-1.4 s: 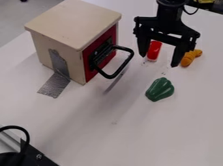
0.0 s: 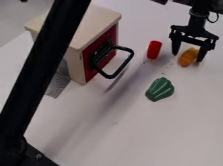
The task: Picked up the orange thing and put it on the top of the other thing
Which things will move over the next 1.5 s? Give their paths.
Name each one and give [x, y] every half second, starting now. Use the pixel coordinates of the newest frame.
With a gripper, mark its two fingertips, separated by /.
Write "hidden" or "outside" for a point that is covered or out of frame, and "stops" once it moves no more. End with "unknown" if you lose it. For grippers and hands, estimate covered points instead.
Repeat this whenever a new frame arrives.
orange toy food: [190, 57] [189, 45] hidden hidden
black robot gripper: [175, 55]/[198, 62] [179, 49]/[194, 53] outside outside

